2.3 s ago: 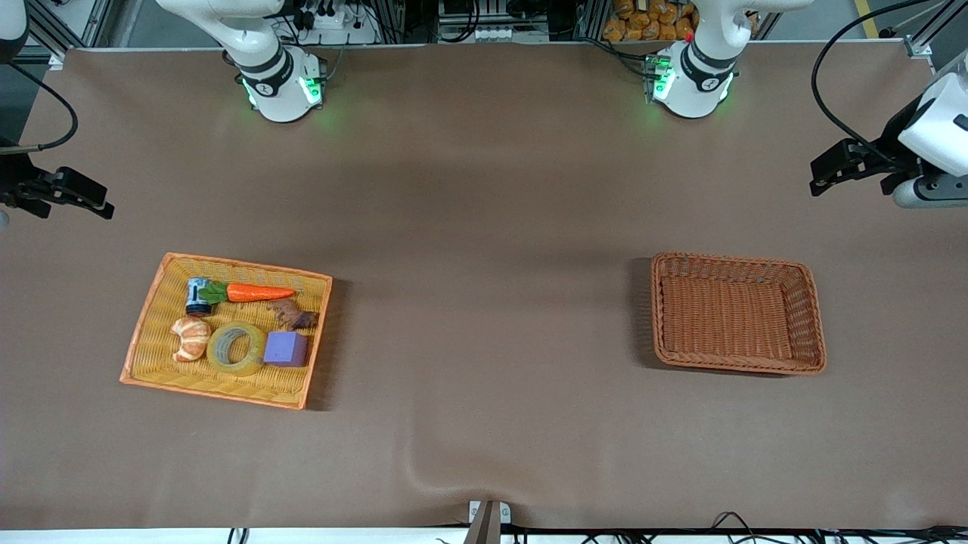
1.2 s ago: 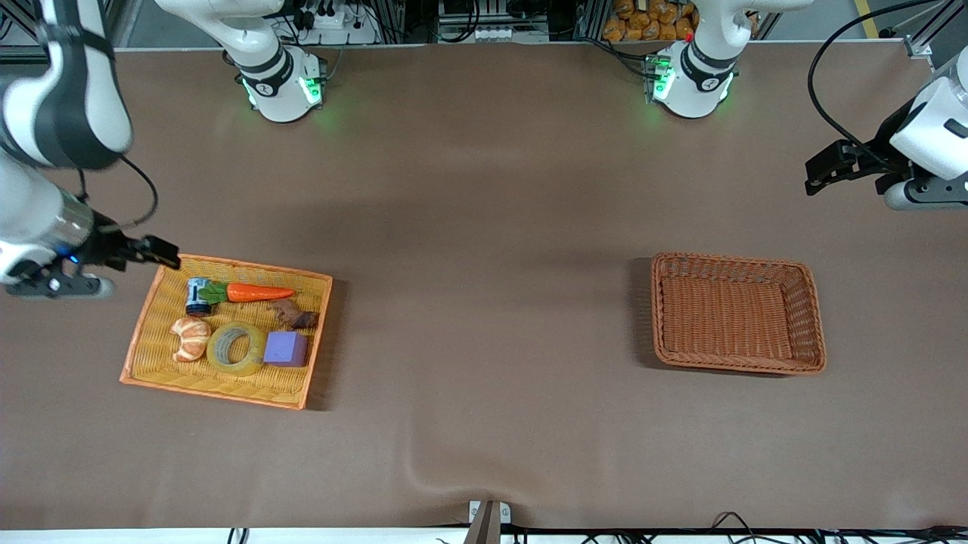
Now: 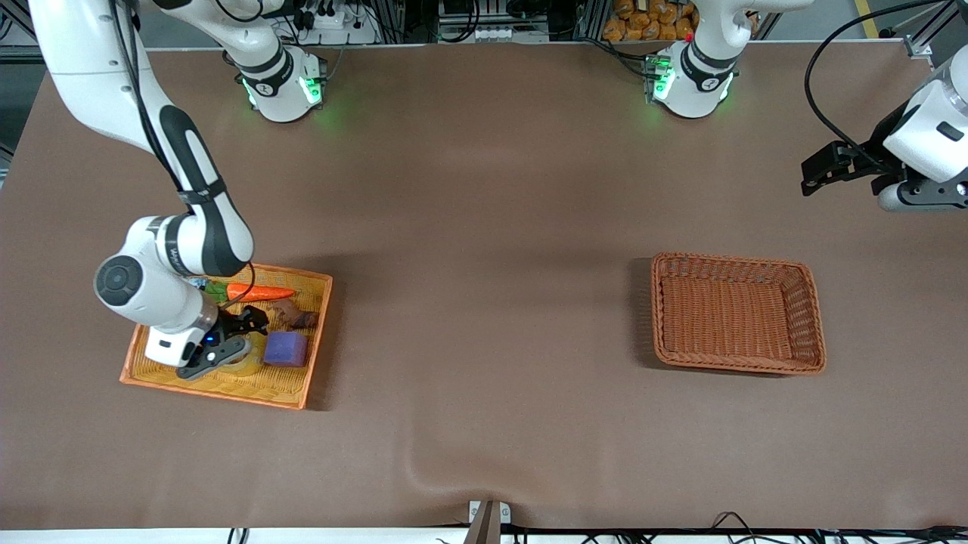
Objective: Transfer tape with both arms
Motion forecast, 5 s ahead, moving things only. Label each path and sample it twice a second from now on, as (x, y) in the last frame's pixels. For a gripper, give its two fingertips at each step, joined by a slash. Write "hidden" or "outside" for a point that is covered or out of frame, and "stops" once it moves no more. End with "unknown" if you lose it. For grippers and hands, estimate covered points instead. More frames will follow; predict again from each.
yellow tape roll: (236, 349) (235, 354) (227, 356) (237, 338) (381, 308) (471, 300) (489, 298) stops
robot's left gripper: (806, 191)/(870, 189) (805, 191)/(869, 189) (804, 191)/(868, 190) (802, 192)/(866, 191) (801, 194)/(864, 193) (799, 196)/(862, 195) (799, 196)/(862, 195) (778, 201)/(840, 202) (670, 248)/(723, 244) (565, 266)/(611, 257) (506, 285)/(549, 280)
robot's right gripper: (221, 352)/(260, 332) (243, 351)/(269, 335) (243, 352)/(252, 346) (250, 328)/(261, 321) (411, 294)/(422, 290) (496, 292)/(505, 290) (494, 303)/(521, 297) (372, 320)/(422, 316) (248, 328)/(302, 324) (135, 340)/(191, 345) (61, 290)/(119, 297)

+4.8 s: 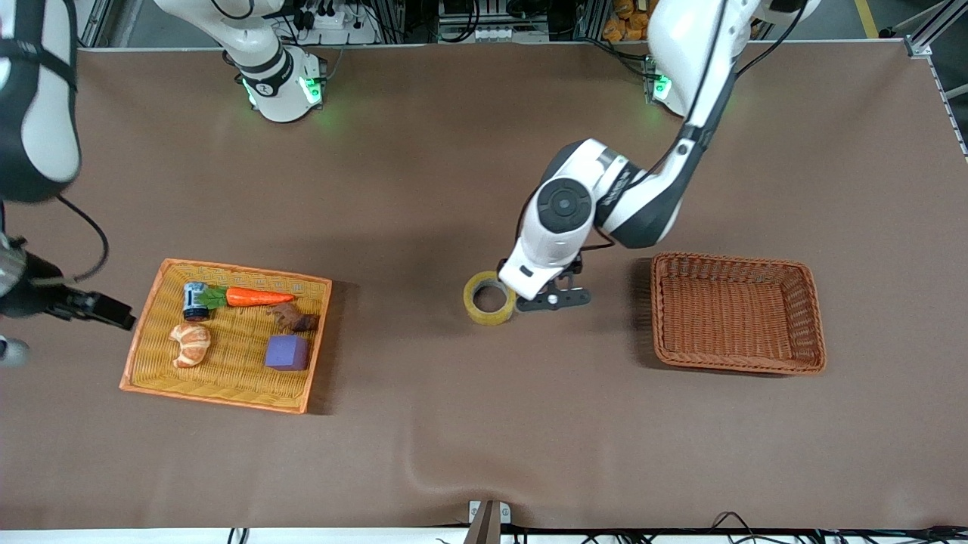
yellow tape roll: (489, 298) (489, 298) (489, 298) (489, 298) (536, 320) (647, 322) (712, 313) stops
robot's left gripper: (513, 280)/(557, 275) (493, 288)/(534, 285) (490, 293)/(528, 291) (501, 296)/(515, 296) (536, 321)/(547, 321) (685, 325)/(697, 325) (731, 313)/(741, 313) (728, 307)/(741, 307) (753, 325)/(801, 327) (811, 272)/(874, 274) (841, 222)/(908, 222)
robot's right gripper: (73, 315)/(129, 324) (54, 251)/(114, 252) (17, 222)/(80, 223) (28, 208)/(89, 208) (30, 206)/(91, 207) (29, 216)/(89, 216) (28, 212)/(88, 213) (26, 212)/(86, 213) (15, 210)/(75, 213) stops

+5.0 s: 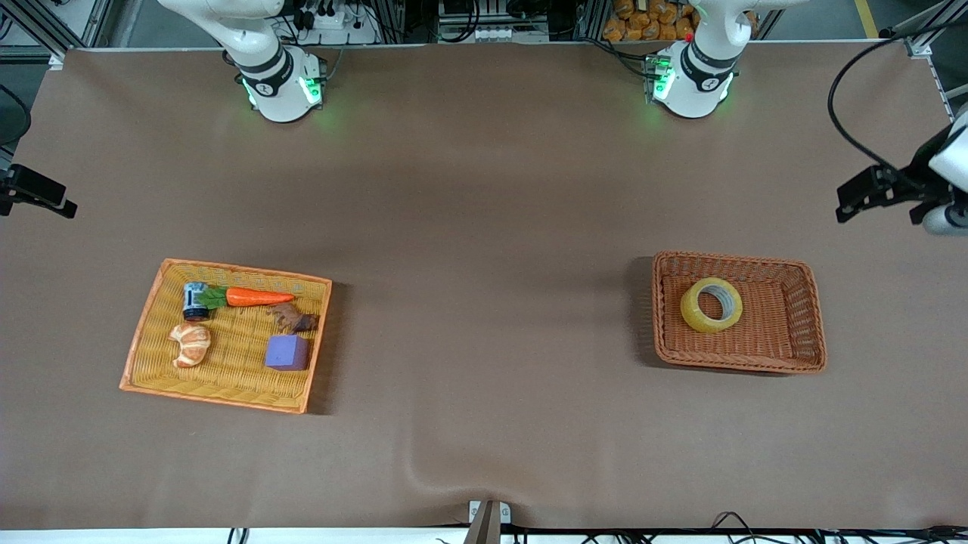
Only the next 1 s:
robot's left gripper: (842, 217)/(909, 217) (859, 194)/(926, 192) (840, 197)/(904, 197)

